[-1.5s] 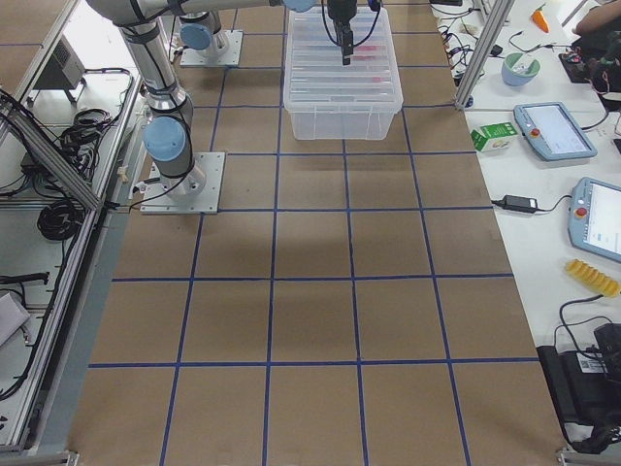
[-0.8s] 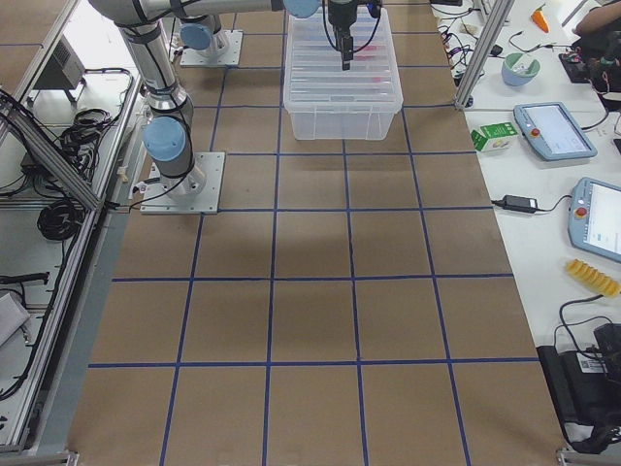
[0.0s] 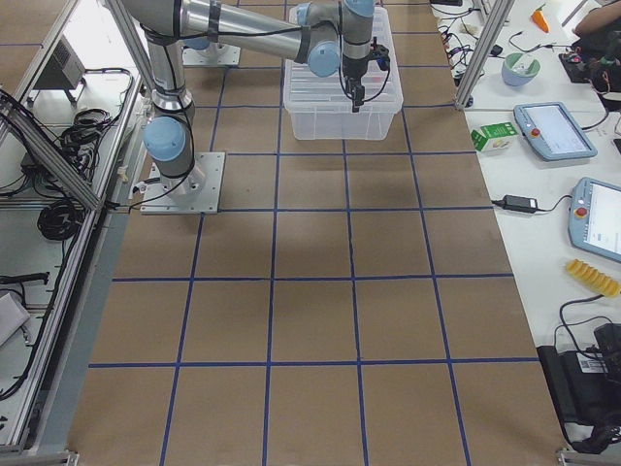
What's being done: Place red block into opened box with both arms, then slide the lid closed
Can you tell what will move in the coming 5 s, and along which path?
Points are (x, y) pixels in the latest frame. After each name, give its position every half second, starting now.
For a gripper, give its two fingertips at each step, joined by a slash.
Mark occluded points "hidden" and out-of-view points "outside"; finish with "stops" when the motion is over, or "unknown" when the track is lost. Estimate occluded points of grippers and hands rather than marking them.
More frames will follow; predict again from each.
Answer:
clear ribbed plastic lid: (343, 56) (344, 66) (345, 76) (346, 86) (346, 89) stops
robot's left gripper: outside outside outside outside (335, 8)/(331, 17) (335, 17)/(332, 25) (335, 21)/(333, 25) (338, 1)/(337, 4) outside (335, 17)/(334, 22) (328, 37)/(327, 41)
robot's right gripper: (348, 96)/(355, 114) (346, 111)/(353, 130) (353, 130)/(361, 150) (356, 143)/(364, 164) (356, 151)/(364, 172) (356, 150)/(364, 171) (357, 117)/(365, 138) (349, 66)/(352, 86) (344, 54)/(346, 73) stops

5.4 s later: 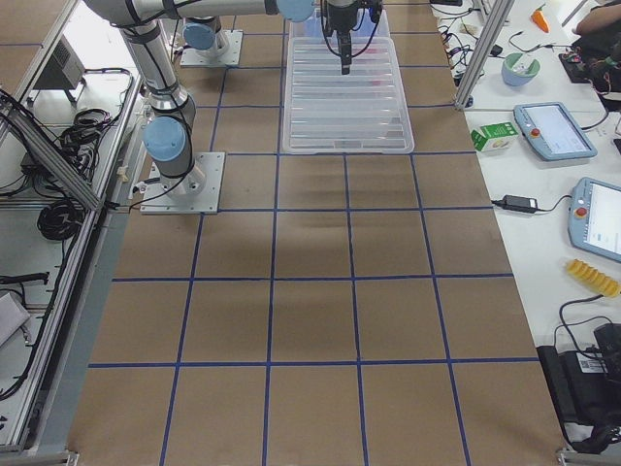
clear ribbed plastic lid: (345, 93) (345, 93) (345, 93) (345, 93) (345, 93) (345, 93) (345, 92) (345, 88) (345, 77) (343, 64) (343, 58)
robot's left gripper: (326, 45)/(326, 49) (325, 47)/(325, 52) (329, 34)/(328, 45) outside/(335, 6) outside outside outside stops
robot's right gripper: (343, 56)/(346, 74) (343, 56)/(346, 74) (343, 56)/(346, 74) (343, 56)/(346, 74) (348, 81)/(355, 101) (346, 147)/(354, 170) (346, 165)/(353, 188) (347, 153)/(351, 176) (346, 131)/(349, 152) (343, 116)/(346, 136) (343, 111)/(347, 130)

